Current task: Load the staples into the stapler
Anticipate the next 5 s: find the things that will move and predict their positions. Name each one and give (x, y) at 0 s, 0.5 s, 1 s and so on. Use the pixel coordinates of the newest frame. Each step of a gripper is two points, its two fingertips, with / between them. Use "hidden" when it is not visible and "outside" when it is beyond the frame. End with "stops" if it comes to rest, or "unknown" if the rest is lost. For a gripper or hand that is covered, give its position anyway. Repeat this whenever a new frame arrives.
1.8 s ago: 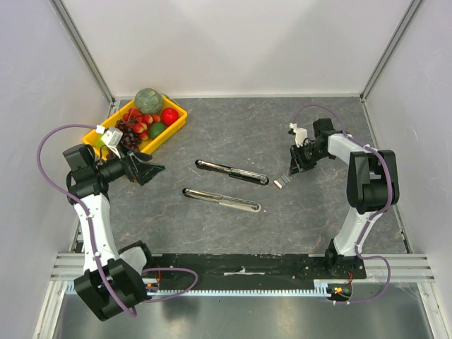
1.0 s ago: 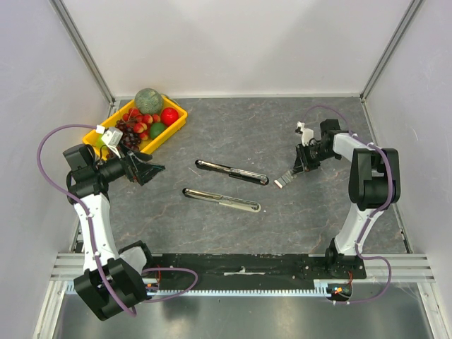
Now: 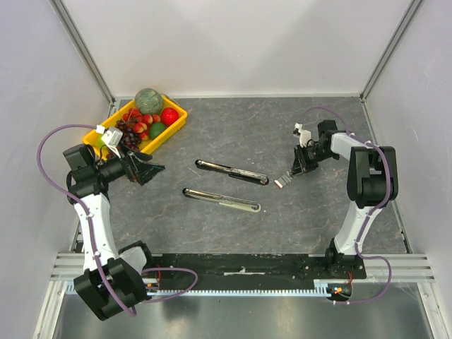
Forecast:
robot's right gripper: (291, 175)/(292, 175) (289, 176)/(292, 175) (290, 175)/(291, 175) (289, 170)/(290, 169) (290, 169)/(291, 168) (304, 166)/(305, 166) (321, 193)/(322, 192) (321, 194)/(322, 192) (318, 196)/(320, 192) (326, 195)/(330, 190) (324, 190)/(327, 185)

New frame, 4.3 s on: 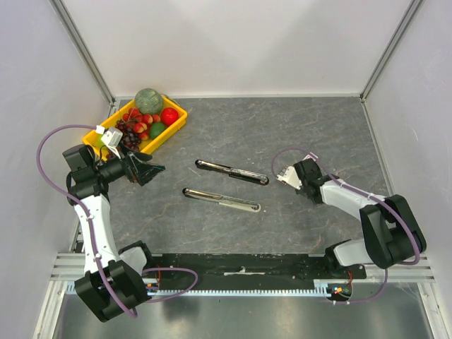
robot's left gripper: (152, 156)/(163, 166) (152, 156)/(163, 166) (152, 156)/(163, 166) (153, 157)/(164, 166) (180, 158)/(188, 176) (241, 161)/(242, 186) (274, 154)/(270, 177) (276, 168)/(272, 183) (276, 174)/(273, 182) (274, 177)/(274, 177) (274, 178)/(274, 178)
robot's right gripper: (322, 195)/(325, 190) (326, 192)/(330, 186) (322, 189)/(324, 184) (315, 189)/(316, 188) (305, 191)/(306, 190) (292, 171)/(292, 170) (279, 180)/(279, 179) stops

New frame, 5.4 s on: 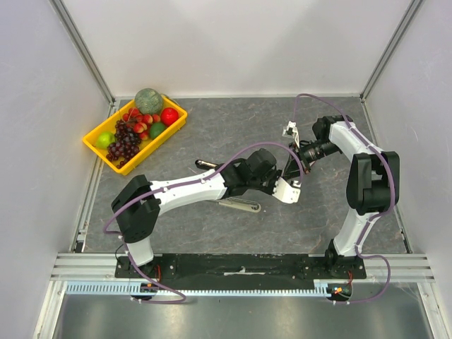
small metal staple strip: hidden hidden (306, 196) (313, 198) (313, 197) (302, 197) (288, 197) (276, 196) stops
robot's left gripper: (275, 177)/(275, 177) (275, 177)/(275, 177) (258, 178)/(258, 178) (258, 188)/(258, 188) (257, 191)/(257, 191) (263, 194)/(263, 194) (269, 195)/(269, 195) (272, 197)/(272, 197) stops
robot's right gripper: (281, 178)/(281, 177) (282, 179)/(282, 178) (300, 193)/(301, 192) (312, 199)/(314, 197) (306, 184)/(311, 176) (294, 191)/(294, 171) (280, 195)/(277, 178) (275, 196)/(272, 182) (274, 194)/(272, 186) stops

